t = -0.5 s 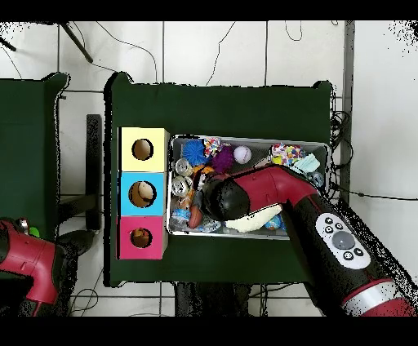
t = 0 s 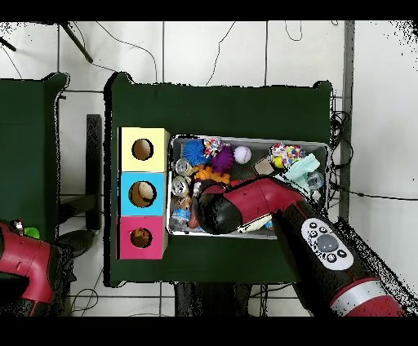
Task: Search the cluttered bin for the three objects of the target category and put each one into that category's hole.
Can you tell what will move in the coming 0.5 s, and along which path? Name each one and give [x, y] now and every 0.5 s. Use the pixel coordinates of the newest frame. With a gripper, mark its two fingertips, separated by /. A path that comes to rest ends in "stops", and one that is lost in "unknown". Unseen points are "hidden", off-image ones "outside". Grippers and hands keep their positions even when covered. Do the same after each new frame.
gripper: [204, 180]/[209, 180] [205, 189]/[209, 189]

